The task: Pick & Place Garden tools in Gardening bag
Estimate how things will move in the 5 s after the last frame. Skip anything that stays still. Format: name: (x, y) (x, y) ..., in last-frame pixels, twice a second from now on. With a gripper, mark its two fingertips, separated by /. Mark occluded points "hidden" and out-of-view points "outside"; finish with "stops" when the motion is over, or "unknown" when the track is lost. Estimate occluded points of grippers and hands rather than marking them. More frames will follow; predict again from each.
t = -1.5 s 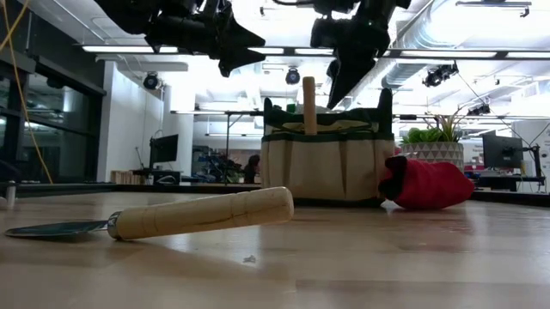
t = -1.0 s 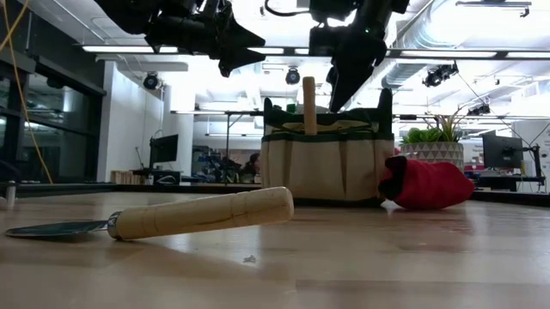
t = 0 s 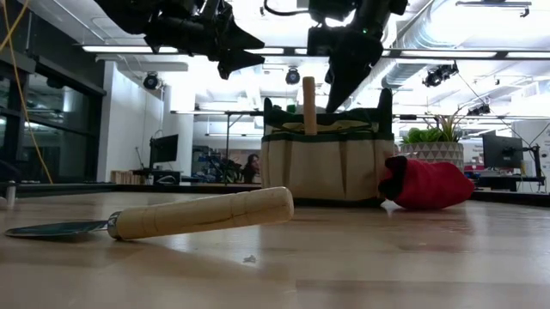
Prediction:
beige and green gardening bag: (327, 156) (331, 156) (335, 155) (339, 154) (339, 154) (339, 154) (339, 154) (337, 154) (335, 155) (328, 156) (325, 157)
red and black rolled gloves: (425, 184) (433, 184) (441, 184) (447, 184) (447, 184) (447, 184) (446, 183) (443, 181) (438, 168) (395, 93) (357, 42)
robot's left gripper: (264, 60)/(263, 46) (264, 60)/(263, 46) (264, 60)/(263, 46) (264, 60)/(263, 46) (259, 66)/(259, 52) (249, 72)/(247, 57) (247, 75)/(245, 59) (247, 75)/(245, 59) (247, 75)/(245, 59) (251, 57)/(244, 42) (262, 37)/(255, 23)
robot's right gripper: (328, 113)/(328, 114) (349, 112)/(349, 113) (360, 109)/(360, 110) (380, 78)/(379, 81) (453, 75)/(449, 85) (460, 132)/(457, 138) (475, 180)/(470, 180) (468, 193)/(465, 192) (484, 184)/(484, 184) (440, 81)/(440, 82) (387, 44)/(387, 45)

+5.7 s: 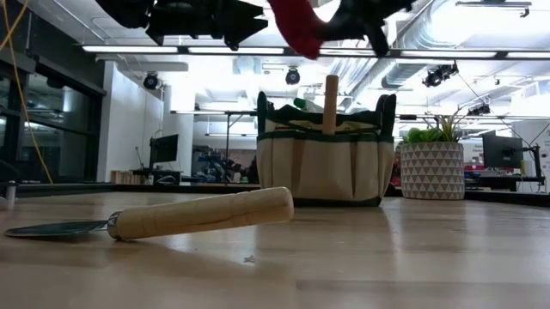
red and black rolled gloves: (296, 17) (286, 13) (280, 16) (274, 22) (277, 29) (280, 49) (286, 65) (297, 72) (292, 76) (291, 94) (291, 110)
robot's left gripper: (268, 22)/(262, 10) (268, 18)/(263, 5) (272, 13)/outside (273, 13)/(271, 0) (272, 16)/(272, 14) (275, 38)/(275, 36) (292, 62)/(293, 61) (303, 67)/(304, 65) (293, 69)/(292, 67) (301, 84)/(300, 82) (302, 105)/(302, 103)
robot's right gripper: (317, 38)/(317, 38) (299, 35)/(299, 35) (291, 40)/(291, 40) (287, 43)/(287, 44) (293, 49)/(293, 49) (339, 48)/(343, 52) (368, 36)/(371, 38) (375, 45)/(378, 47) stops

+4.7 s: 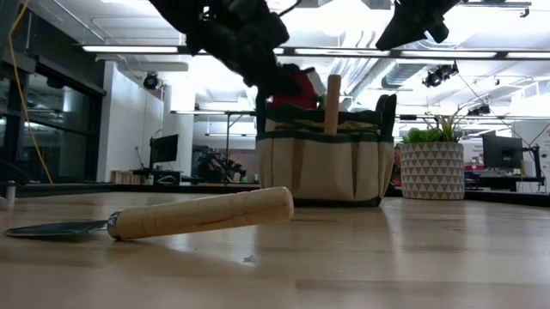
beige and green gardening bag: (325, 156) (325, 156) (326, 156) (326, 156) (326, 156) (326, 156) (326, 156) (326, 156) (326, 156) (326, 156) (308, 157)
robot's left gripper: (300, 95)/(300, 94) (302, 105)/(303, 99) (299, 82)/(302, 67) (287, 82)/(287, 82) (264, 99)/(264, 99) (274, 121)/(278, 103) (283, 131)/(289, 111) (289, 129)/(295, 110) (290, 127)/(293, 117) (282, 131)/(282, 131) (261, 137)/(261, 137)
robot's right gripper: (377, 48)/(379, 49) (377, 48)/(379, 49) (380, 52)/(383, 53) (379, 52)/(381, 53) (382, 56)/(384, 58) (382, 55)/(385, 58) (381, 55)/(384, 58) (381, 55)/(384, 58) (378, 60)/(381, 63) (376, 58)/(379, 62) (379, 64)/(383, 69)

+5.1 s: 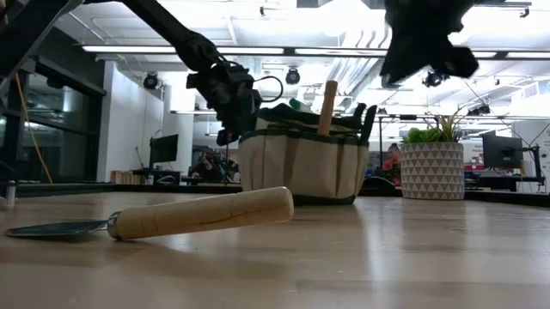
beige and green gardening bag: (304, 157) (297, 157) (291, 157) (296, 157) (300, 156) (302, 157) (302, 157) (302, 157) (302, 157) (303, 156) (317, 154)
robot's left gripper: (257, 138)/(257, 138) (248, 141)/(248, 141) (247, 135)/(247, 135) (263, 129)/(263, 129) (258, 134)/(258, 134) (255, 135)/(255, 135) (254, 136)/(254, 136) (255, 135)/(255, 135) (256, 134)/(256, 134) (260, 129)/(260, 129) (273, 121)/(273, 121)
robot's right gripper: (381, 80)/(386, 85) (363, 129)/(369, 132) (340, 125)/(345, 128) (339, 129)/(344, 132) (362, 112)/(367, 115) (389, 116)/(389, 116) (402, 91)/(402, 91) (387, 138)/(387, 138) (360, 156)/(360, 156) (351, 155)/(351, 156) (342, 145)/(342, 145)

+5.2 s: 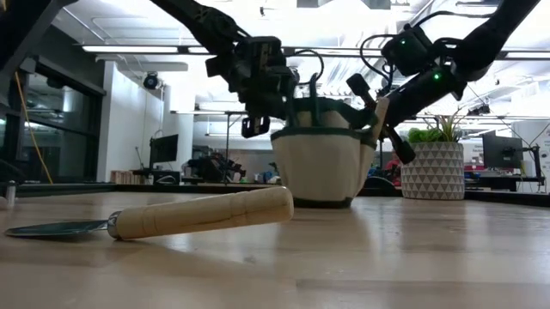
beige and green gardening bag: (323, 154) (337, 154) stops
robot's left gripper: (285, 116)/(285, 116) (312, 106)/(312, 106) (316, 112)/(317, 110) (296, 122)/(304, 101) (276, 105)/(282, 85) (263, 106)/(269, 86) (260, 98)/(265, 80) (243, 88)/(248, 72) (222, 94)/(223, 79) (191, 117)/(190, 102) (143, 123)/(154, 115)
robot's right gripper: (340, 142)/(340, 142) (340, 142)/(340, 142) (340, 142)/(340, 142) (340, 143)/(340, 143) (340, 143)/(340, 143) (342, 134)/(342, 134) (347, 129)/(349, 131) (358, 116)/(363, 124) (378, 85)/(382, 94) (388, 74)/(392, 84) (388, 71)/(391, 81)

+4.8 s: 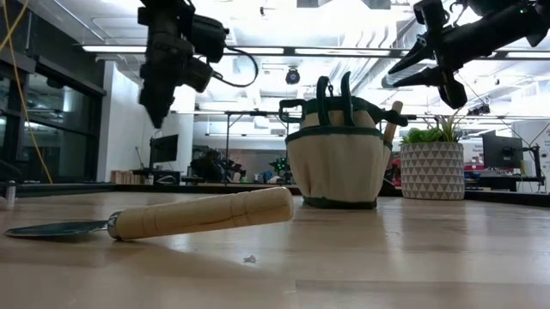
small wooden-handled shovel: (2, 204) (2, 204) (2, 204) (2, 204) (2, 204) (2, 204) hidden (10, 192) (130, 109) (235, 40) (247, 48)
robot's left gripper: (158, 127)/(163, 116) (114, 119)/(131, 114) outside/(29, 130) outside outside outside outside outside (52, 74)/(54, 72) (189, 50)/(192, 46) (211, 61)/(213, 59)
robot's right gripper: (388, 73)/(392, 83) (390, 63)/(392, 74) (396, 54)/(395, 66) (397, 52)/(396, 65) (398, 51)/(397, 63) (400, 53)/(399, 66) (400, 53)/(399, 66) (403, 37)/(400, 50) outside/(402, 3) outside (316, 7)/(311, 16)

